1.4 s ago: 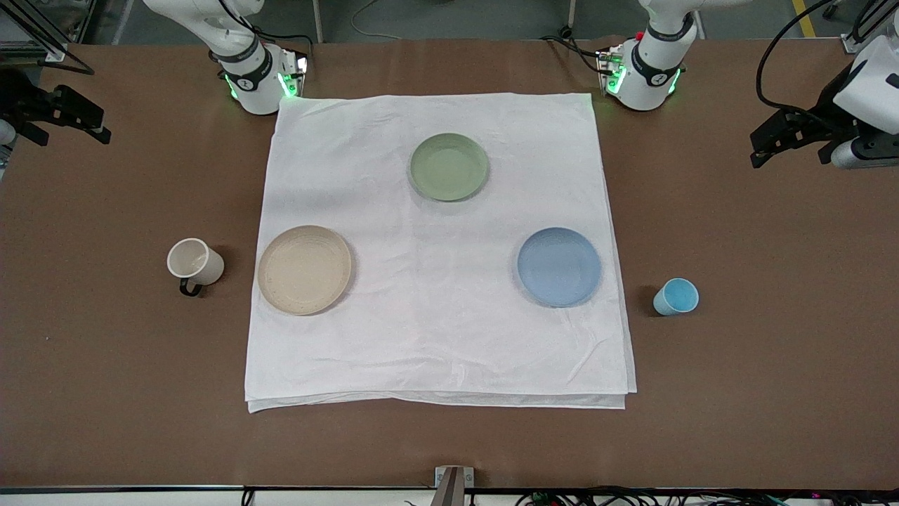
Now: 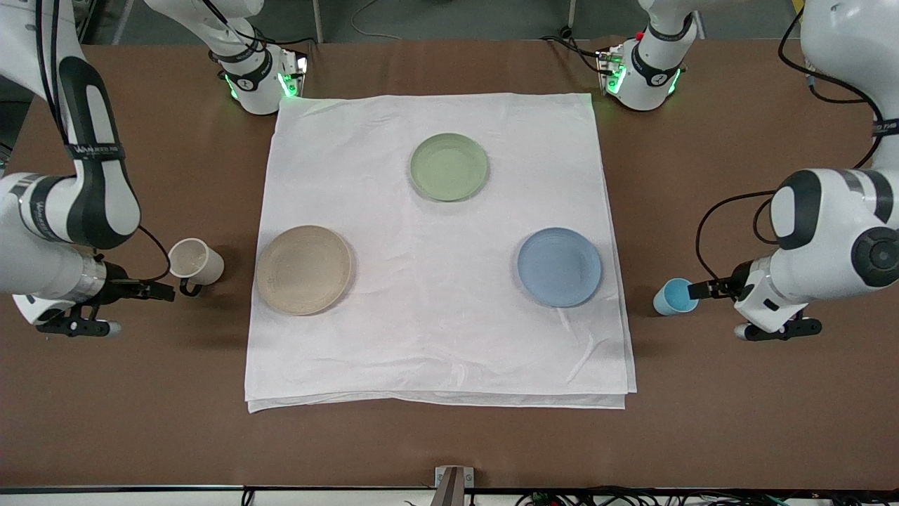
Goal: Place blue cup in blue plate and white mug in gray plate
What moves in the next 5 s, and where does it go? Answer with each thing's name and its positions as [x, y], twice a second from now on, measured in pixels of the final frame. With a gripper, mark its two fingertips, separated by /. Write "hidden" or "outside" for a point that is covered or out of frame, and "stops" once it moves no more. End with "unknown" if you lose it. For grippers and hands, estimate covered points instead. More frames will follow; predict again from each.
white mug: [195, 264] [196, 263] [207, 261] [261, 248] [296, 243] stops
blue cup: [676, 297] [679, 292] [681, 289] [680, 289] [679, 289] [669, 291] [636, 289] [593, 278] [565, 270] stops
robot's left gripper: [691, 295]/[734, 290] [672, 306]/[705, 301] [682, 305]/[700, 302] [689, 294]/[709, 292] [682, 290]/[698, 288] [684, 291]/[686, 291] [632, 287]/[634, 287] [574, 266]/[579, 266] [582, 283]/[615, 276] [697, 260]/[751, 252] [753, 190]/[817, 187]
robot's right gripper: [131, 294]/[172, 297] [172, 287]/[202, 290] [190, 283]/[197, 283] [237, 266]/[244, 268] [290, 263]/[297, 265] [286, 267]/[297, 270] [243, 257]/[280, 266] [104, 225]/[153, 226] [26, 198]/[79, 200] [32, 184]/[86, 184] [32, 155]/[89, 154]

